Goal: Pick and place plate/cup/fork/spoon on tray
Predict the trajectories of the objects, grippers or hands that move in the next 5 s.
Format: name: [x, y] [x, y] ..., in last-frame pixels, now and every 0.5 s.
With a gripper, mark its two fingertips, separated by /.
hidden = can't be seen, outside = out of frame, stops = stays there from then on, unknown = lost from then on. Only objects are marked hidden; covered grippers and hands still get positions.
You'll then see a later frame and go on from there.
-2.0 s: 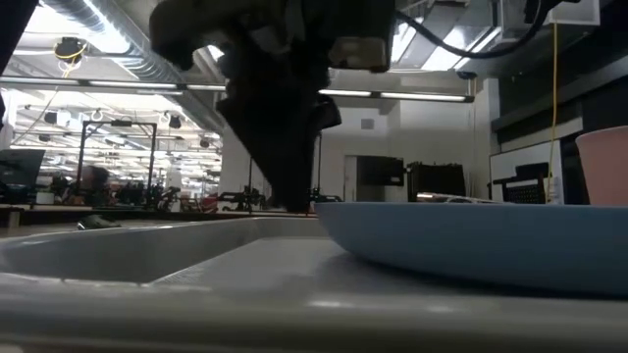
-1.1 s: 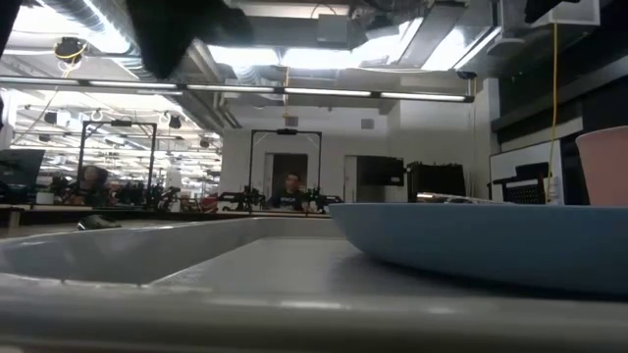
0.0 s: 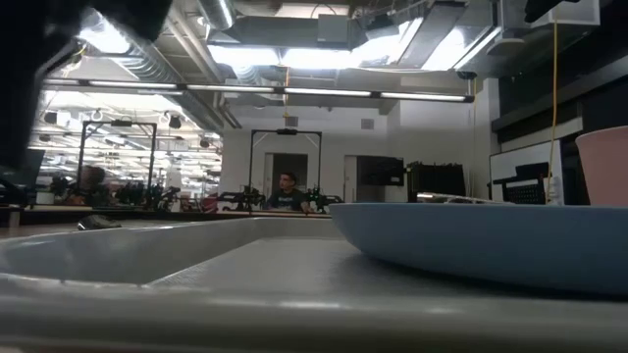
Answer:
metal spoon: [98, 224] [98, 224] [103, 223] [128, 223] [138, 223] [138, 223] [138, 223] hidden hidden hidden hidden
robot's left gripper: [24, 158]/[21, 159] outside [47, 231]/[45, 235] [144, 217]/[143, 221] [142, 181]/[142, 183] [82, 207]/[82, 208] [142, 225]/[142, 226] [209, 220]/[210, 220] [193, 141]/[193, 141] [163, 118]/[164, 118] [209, 102]/[209, 102]
robot's right gripper: [527, 20]/[527, 29] [527, 20]/[526, 29] [527, 20]/[526, 29] [527, 20]/[527, 29] [527, 20]/[527, 29] [527, 20]/[527, 29] [527, 20]/[527, 29] [527, 20]/[527, 29] [528, 20]/[526, 28] [534, 17]/[529, 25] [541, 11]/[536, 20]

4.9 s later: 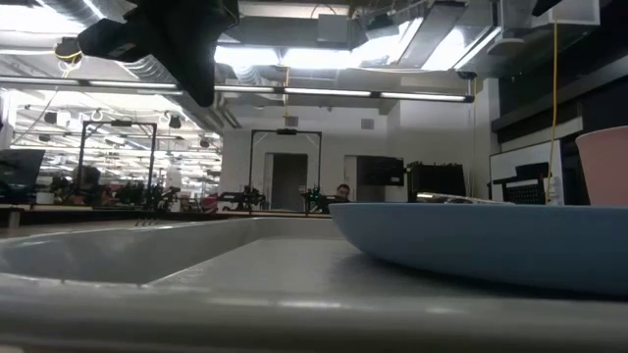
fork with orange handle: [144, 225] [144, 225] [144, 225] [144, 225] hidden hidden hidden [223, 139] [256, 177] [242, 230] [241, 261]
robot's left gripper: [207, 106]/[208, 106] [200, 93]/[208, 88] [134, 184]/[160, 180] [131, 196]/[157, 193] [119, 231]/[147, 230] [89, 255]/[119, 257] [113, 240]/[122, 240] [256, 132]/[265, 129] [260, 220]/[272, 218] [249, 224]/[272, 220] [235, 167]/[254, 166]
robot's right gripper: [538, 13]/[534, 22] [554, 2]/[548, 13] outside/[554, 10] [556, 1]/[551, 12] [556, 1]/[550, 12] [556, 1]/[550, 12] [556, 1]/[550, 12] [557, 0]/[551, 11] outside/[556, 9] stops

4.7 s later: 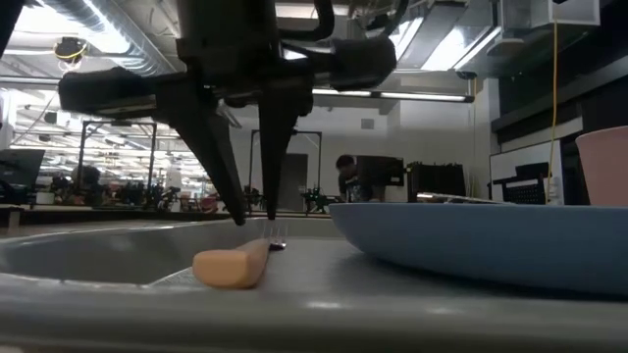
robot's left gripper: [247, 220]/[271, 217] [210, 162]/[225, 164] [228, 190]/[239, 193] [199, 224]/[206, 227] [247, 178]/[254, 178] [231, 202]/[241, 201] [230, 213]/[239, 212] [229, 230]/[239, 230] [229, 221]/[239, 221] [221, 215]/[231, 215] [222, 214]/[231, 214]

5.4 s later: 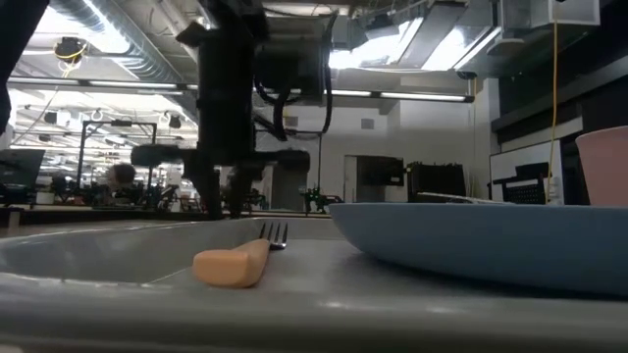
metal spoon: hidden hidden [209, 212] [238, 159] [280, 172] [305, 201] [310, 224] [316, 248] [318, 257] stops
robot's left gripper: [219, 226]/[228, 227] [214, 245]/[222, 246] [215, 216]/[216, 216] [256, 142]/[256, 142] [277, 184]/[277, 184] [309, 230]/[309, 230] [309, 242]/[318, 239] [317, 239]/[324, 236] [285, 183]/[289, 182] [298, 135]/[299, 135] [210, 129]/[210, 129]
robot's right gripper: outside/[558, 7] outside/[558, 7] outside/[558, 7] outside/[558, 7] outside/[561, 5] outside/[562, 5] outside/[567, 2] outside/[567, 2] outside/[567, 2] outside outside/[563, 7]

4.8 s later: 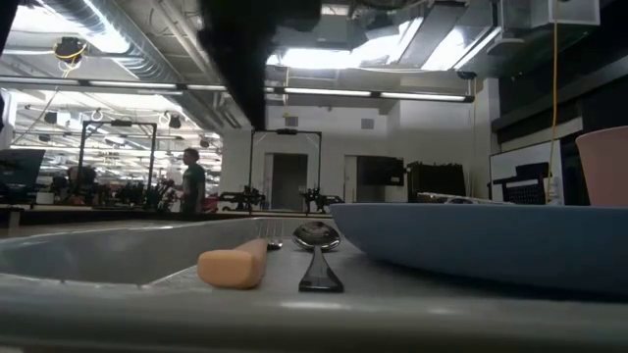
robot's left gripper: [265, 132]/[265, 132] [149, 124]/[147, 124] [141, 65]/[139, 65] [155, 17]/[154, 16] [148, 50]/[143, 46] [151, 65]/[150, 64] [150, 85]/[149, 84] stops
robot's right gripper: outside/[562, 6] outside/[563, 6] outside outside outside outside outside outside outside outside [548, 132]/[545, 136]

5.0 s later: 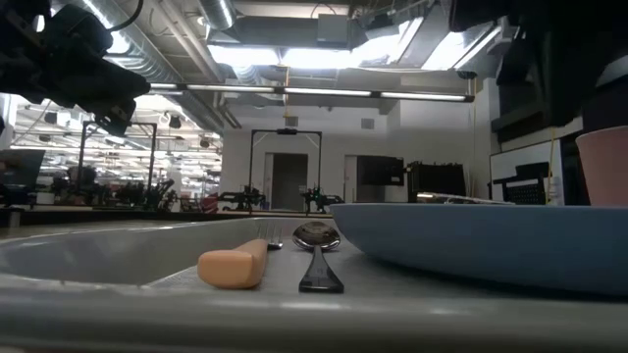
blue plate: [494, 246] [494, 246] [494, 246] [500, 246] [526, 248] stops
robot's right gripper: [548, 132]/[545, 136] [607, 209]/[607, 209] outside outside outside outside [544, 53]/[543, 56] [610, 149]/[609, 151] [617, 158]/[616, 159] outside [513, 54]/[513, 58]

